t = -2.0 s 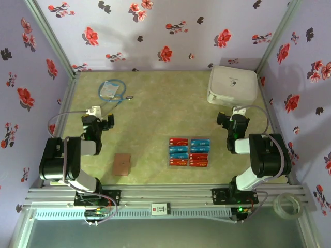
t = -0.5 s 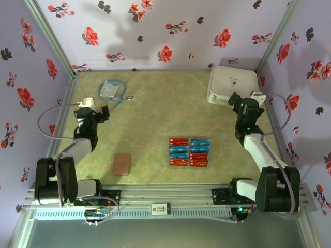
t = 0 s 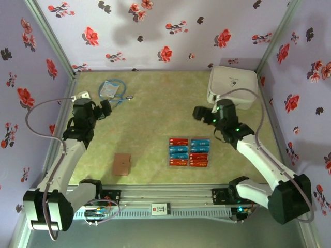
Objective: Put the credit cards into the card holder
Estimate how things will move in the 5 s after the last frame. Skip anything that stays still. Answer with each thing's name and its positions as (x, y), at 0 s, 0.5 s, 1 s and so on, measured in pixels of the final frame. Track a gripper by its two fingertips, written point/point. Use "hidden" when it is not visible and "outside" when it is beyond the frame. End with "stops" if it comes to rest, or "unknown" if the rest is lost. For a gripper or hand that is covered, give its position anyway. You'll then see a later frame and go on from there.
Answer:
clear tray of red and blue cards: (189, 152) (189, 152) (189, 152) (189, 149) (188, 138) (187, 131) (188, 130) (189, 126) (191, 123) (193, 121) (193, 121)
robot's left gripper: (85, 109)/(104, 102) (99, 116)/(119, 112) (101, 117)/(120, 113) (101, 117)/(120, 113) (102, 117)/(121, 113) (102, 117)/(121, 113) (102, 117)/(121, 114) (101, 119)/(120, 115) (100, 122)/(119, 118) (105, 143)/(122, 136) (108, 151)/(124, 143)
robot's right gripper: (197, 109)/(212, 112) (176, 160)/(189, 155) (179, 178)/(191, 172) (173, 174)/(187, 168) (174, 156)/(188, 152) (169, 149)/(182, 146) (158, 154)/(171, 150) (158, 143)/(170, 140) (157, 127)/(170, 124) (138, 153)/(149, 152) (132, 164)/(140, 164)

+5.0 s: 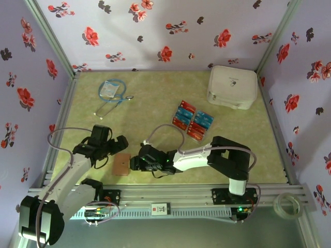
brown leather card holder: (122, 164) (122, 164) (119, 163) (117, 161) (119, 161) (120, 161) (125, 155) (133, 146) (140, 136) (154, 116) (152, 106)
robot's left gripper: (108, 151)/(124, 143) (109, 150)/(125, 142) (110, 152)/(125, 143) (110, 152)/(126, 143) (112, 152)/(127, 143) (113, 152)/(128, 143) (113, 152)/(128, 143) (113, 151)/(128, 142) (116, 127)/(132, 120) (125, 111)/(138, 103) (135, 101)/(143, 91)
robot's right gripper: (132, 164)/(140, 164) (125, 167)/(132, 167) (123, 167)/(127, 168) (126, 164)/(126, 164) (138, 152)/(140, 152) (128, 163)/(133, 164) (124, 164)/(128, 165) (125, 164)/(125, 164) (143, 141)/(143, 141) (160, 118)/(160, 118) (157, 110)/(157, 110)

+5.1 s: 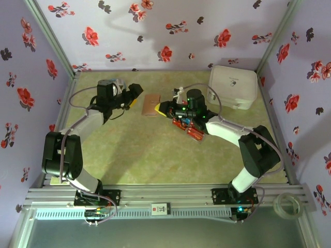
brown leather card holder: (151, 105) (150, 102) (151, 104) (151, 105) (151, 109) (149, 114) (148, 116) (148, 118) stops
robot's left gripper: (137, 99)/(143, 90) (145, 98)/(149, 91) (146, 96)/(149, 92) (147, 96)/(148, 93) (148, 99)/(149, 99) (145, 106)/(145, 105) stops
robot's right gripper: (156, 108)/(156, 108) (155, 106)/(155, 106) (155, 109)/(155, 109) (155, 109)/(155, 109) (158, 112)/(163, 116) (152, 112)/(163, 112) (148, 114)/(159, 113) (161, 120)/(169, 120) (165, 116)/(174, 117) (159, 118)/(165, 119) (158, 121)/(162, 122)

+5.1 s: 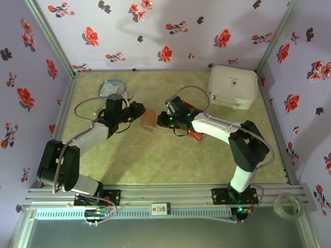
brown leather card holder: (149, 119) (153, 121) (153, 124) (143, 131) (145, 136) (149, 139) stops
robot's left gripper: (145, 108)/(145, 108) (144, 110)/(146, 108) (144, 116)/(148, 113) (142, 121)/(146, 118) (134, 128)/(141, 124) (132, 134)/(140, 132) (137, 135)/(139, 134) (136, 134)/(139, 133) (134, 133)/(140, 130) (130, 133)/(136, 130) (130, 135)/(134, 133)
robot's right gripper: (159, 121)/(162, 122) (160, 120)/(160, 120) (143, 117)/(143, 117) (143, 125)/(143, 125) (161, 136)/(161, 136) (168, 142)/(168, 142) (169, 143)/(175, 144) (162, 137)/(169, 136) (158, 143)/(162, 143) stops

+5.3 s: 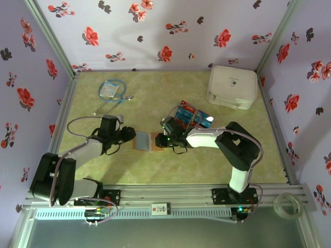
robot's left gripper: (132, 134)/(135, 132) (134, 132)/(134, 132) (141, 125)/(141, 125) (136, 124)/(136, 124) (130, 130)/(135, 127) (117, 137)/(133, 131) (117, 135)/(134, 130) (113, 123)/(130, 118) (114, 121)/(131, 116) (125, 122)/(142, 119) (127, 126)/(145, 125)
robot's right gripper: (158, 142)/(161, 142) (158, 142)/(161, 142) (153, 140)/(156, 140) (161, 135)/(166, 135) (152, 132)/(156, 132) (153, 138)/(157, 138) (155, 138)/(160, 139) (158, 133)/(164, 133) (165, 133)/(172, 132) (167, 134)/(171, 134) (169, 133)/(169, 133)

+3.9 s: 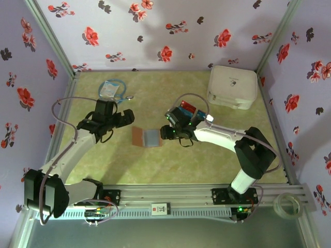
brown leather card holder: (147, 137) (147, 138) (148, 138) (149, 140) stops
robot's left gripper: (113, 121)/(130, 115) (123, 121)/(141, 118) (128, 125)/(146, 124) (121, 133)/(139, 133) (119, 139)/(137, 140) (120, 134)/(139, 134) (133, 128)/(150, 126) (134, 137)/(150, 135) (132, 140)/(149, 139) stops
robot's right gripper: (164, 134)/(172, 133) (167, 134)/(172, 134) (168, 133)/(168, 133) (174, 138)/(174, 138) (175, 139)/(176, 139) (171, 129)/(176, 129) (165, 126)/(169, 127) (159, 130)/(162, 131) (159, 133)/(162, 133) (158, 135)/(161, 135) (155, 135)/(159, 136)

